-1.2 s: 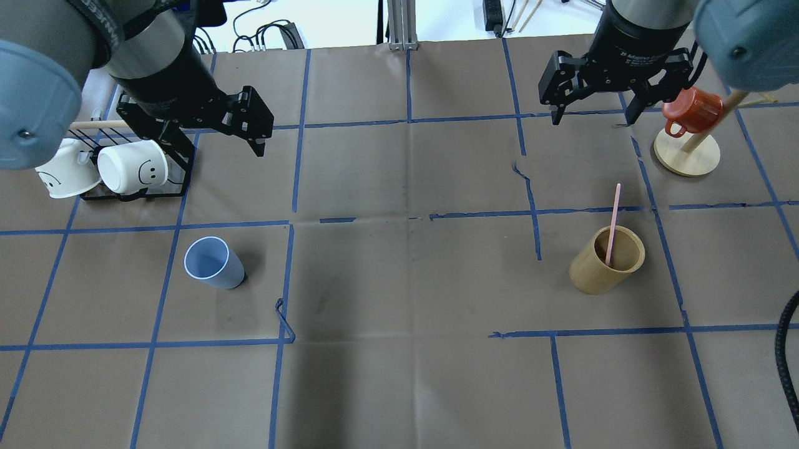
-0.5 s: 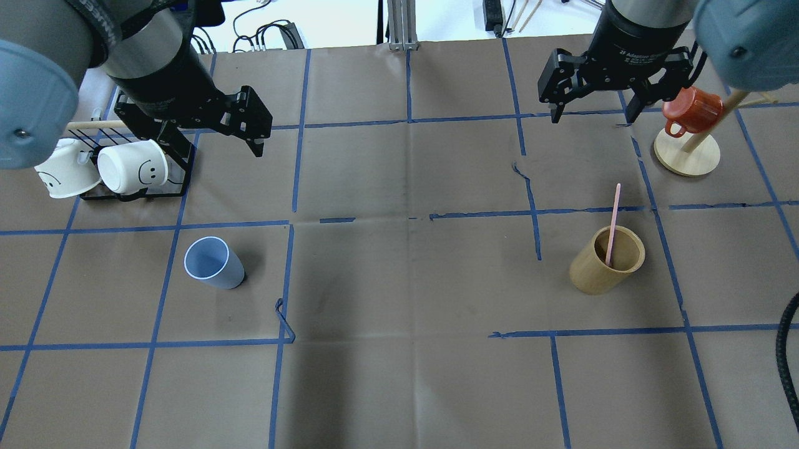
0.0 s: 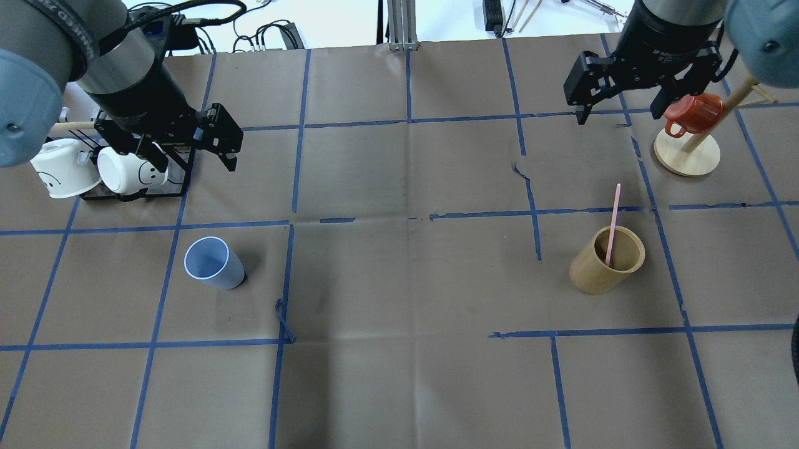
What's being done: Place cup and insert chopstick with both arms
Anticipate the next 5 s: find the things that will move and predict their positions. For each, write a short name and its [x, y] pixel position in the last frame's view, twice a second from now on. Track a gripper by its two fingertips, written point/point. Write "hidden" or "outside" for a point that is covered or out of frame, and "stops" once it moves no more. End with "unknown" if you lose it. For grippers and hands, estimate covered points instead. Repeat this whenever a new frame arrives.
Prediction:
light blue cup: [215, 263] [215, 263] [215, 263] [218, 257] [243, 234] [307, 223] [371, 213] [408, 207] stops
pink chopstick: [612, 232] [612, 232] [611, 232] [609, 233] [612, 229] [624, 206] [636, 184] [628, 159] [596, 139] [523, 107] [460, 109]
robot's left gripper: [169, 170]/[232, 168] [183, 222]/[236, 221] [217, 264]/[258, 264] [234, 257]/[242, 257] [266, 222]/[269, 222] [374, 197]/[377, 196] [416, 198]/[419, 197] [397, 188]/[427, 179] [291, 159]/[349, 152] [200, 160]/[266, 158] [188, 159]/[254, 156]
robot's right gripper: [584, 118]/[653, 114] [626, 138]/[690, 131] [600, 177]/[657, 170] [591, 196]/[646, 188] [595, 194]/[638, 188] [617, 185]/[622, 185] [639, 136]/[644, 135] [643, 84]/[648, 84] [605, 68]/[610, 68] [542, 32]/[546, 32] [441, 38]/[445, 38]

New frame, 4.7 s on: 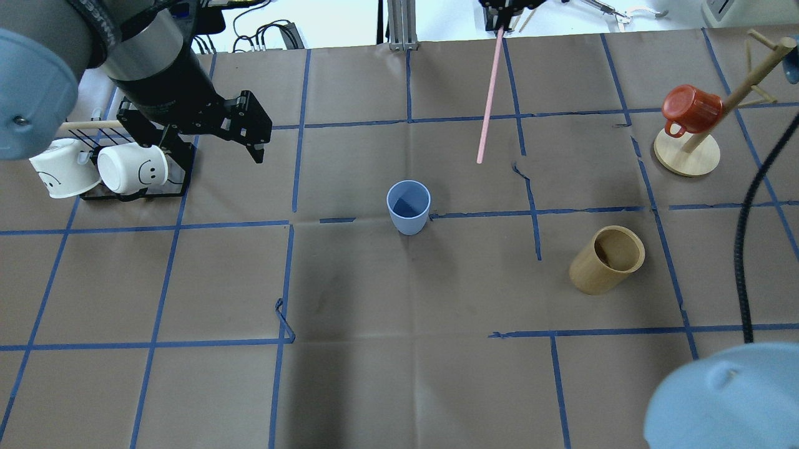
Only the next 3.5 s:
pink chopstick: [491, 94] [444, 117] [411, 141] [414, 163] [413, 174] stops
robot's right gripper: [500, 26]/[504, 27] [424, 50]/[428, 50] [419, 87]/[423, 87] [420, 109]/[424, 109] [404, 94]/[442, 97] [472, 68]/[533, 68] [562, 107]/[629, 107] [569, 109]/[637, 110]

